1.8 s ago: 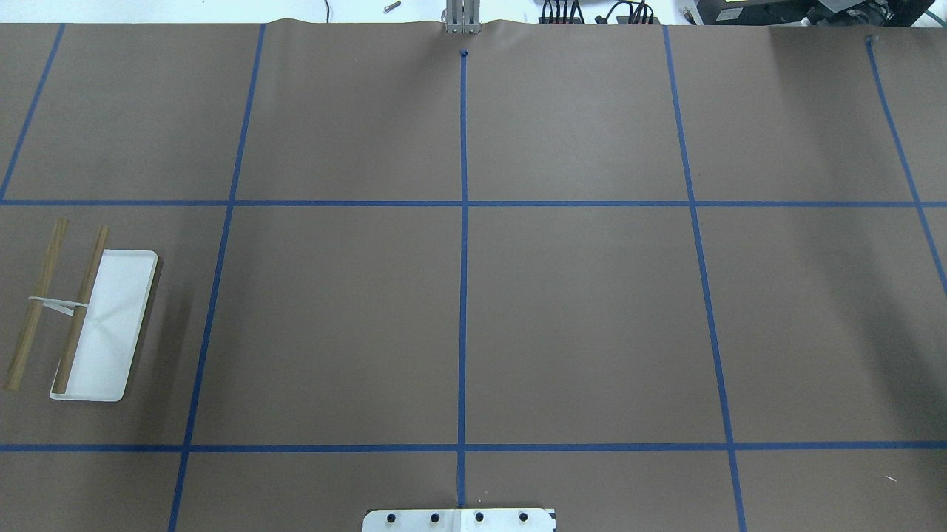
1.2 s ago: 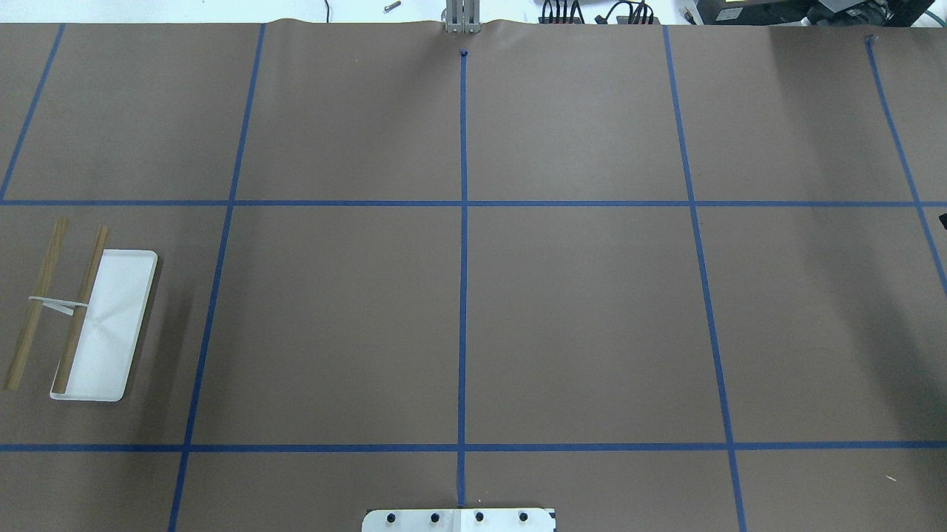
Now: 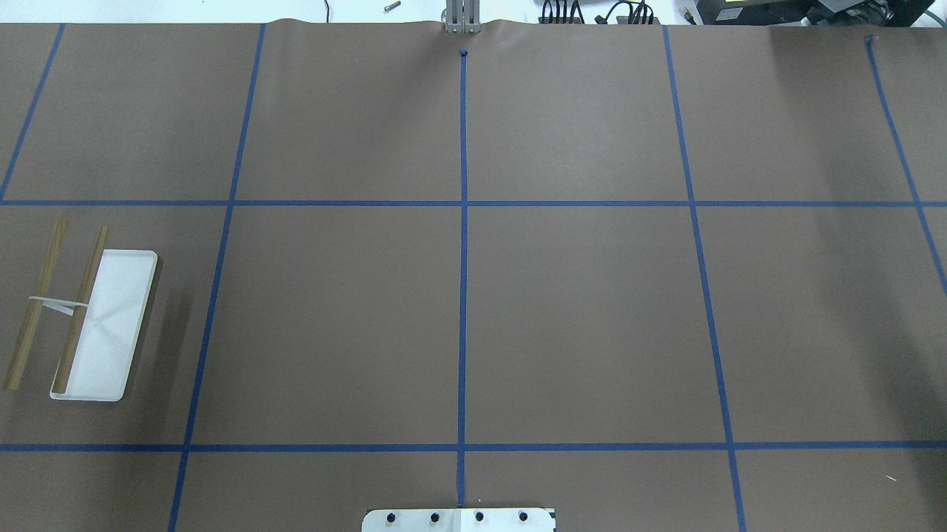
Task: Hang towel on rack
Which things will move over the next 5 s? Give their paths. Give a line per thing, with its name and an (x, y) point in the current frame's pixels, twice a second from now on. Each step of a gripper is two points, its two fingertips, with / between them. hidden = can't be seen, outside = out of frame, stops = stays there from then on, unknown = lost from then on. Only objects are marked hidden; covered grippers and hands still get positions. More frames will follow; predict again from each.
robot's right gripper: outside outside outside outside outside outside outside outside outside outside (856, 208)/(857, 208)

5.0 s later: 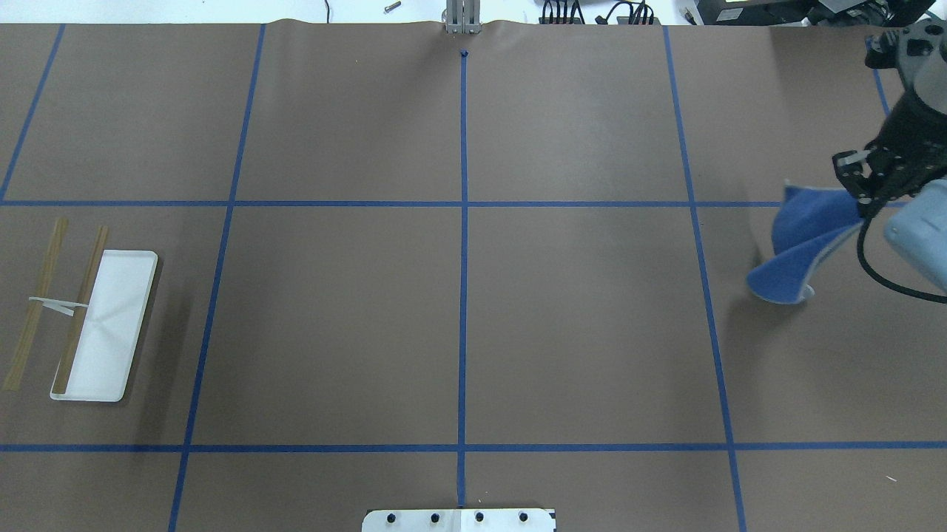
blue and grey towel: (802, 241) (665, 218) (550, 165) (452, 123) (406, 124) (400, 125) (394, 114) (390, 116) (392, 118) stops
robot's left gripper: outside outside/(29, 75) (103, 95)/(151, 47) (207, 121)/(243, 57) (299, 130)/(309, 60) (330, 125)/(327, 55) (349, 122)/(343, 51) (355, 109)/(345, 37) (356, 103)/(345, 34) (359, 80)/(354, 56) (356, 68)/(356, 68)
robot's right gripper: (863, 211)/(865, 211) (694, 164)/(695, 164) (559, 85)/(560, 85) (468, 42)/(468, 43) (418, 41)/(419, 42) (403, 27)/(404, 28) (399, 17)/(399, 18) (392, 19)/(392, 20) (390, 21)/(391, 23) (398, 27)/(399, 28) (399, 27)/(399, 28)

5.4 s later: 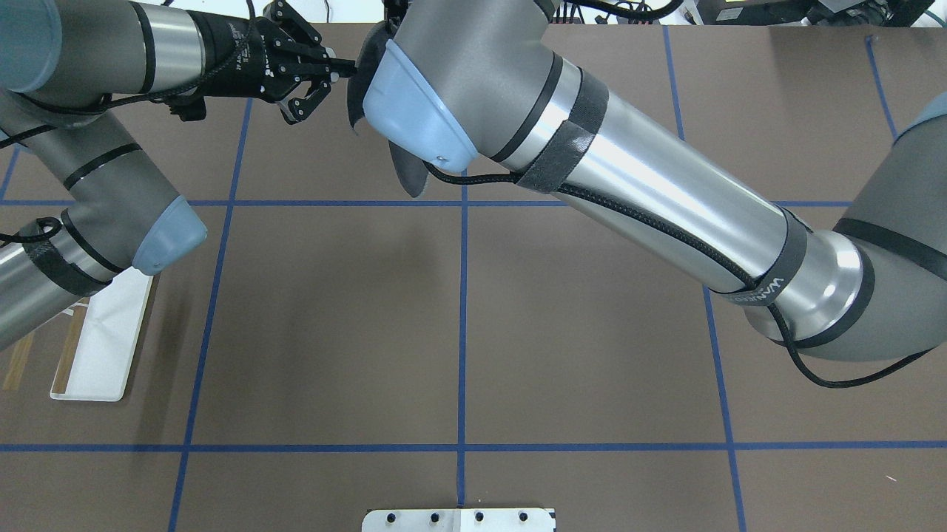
blue and grey towel: (394, 123) (371, 125) (351, 128) (351, 141) (301, 193) (229, 255) (150, 270) (102, 267) (71, 262) (78, 262) (88, 262)
robot's left gripper: (351, 71)/(351, 70) (351, 69)/(351, 69) (353, 68)/(353, 68) (336, 78)/(336, 78) (262, 135)/(263, 135) (172, 218)/(173, 218) (51, 240)/(51, 240) outside outside outside outside
robot's right gripper: (400, 28)/(400, 29) (404, 29)/(405, 33) (405, 0)/(429, 63) (470, 12)/(505, 86) (529, 27)/(570, 94) (561, 42)/(605, 103) (584, 56)/(631, 111) (622, 71)/(675, 117) (628, 75)/(682, 120) (637, 82)/(691, 124) (653, 92)/(709, 131)

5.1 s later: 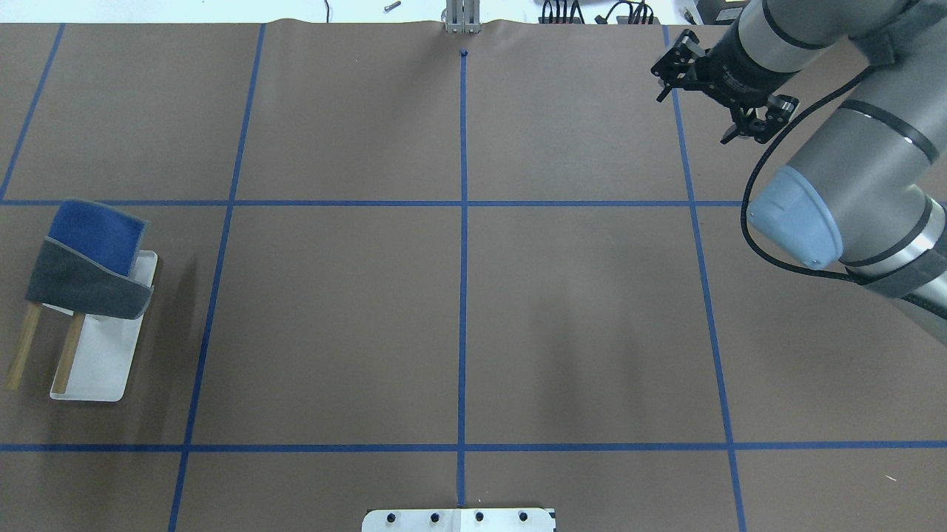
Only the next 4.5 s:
robot's right gripper: (664, 98)/(722, 135) (726, 126)/(791, 146) (799, 137)/(868, 145) (874, 158)/(941, 158) (934, 193)/outside outside outside outside outside outside

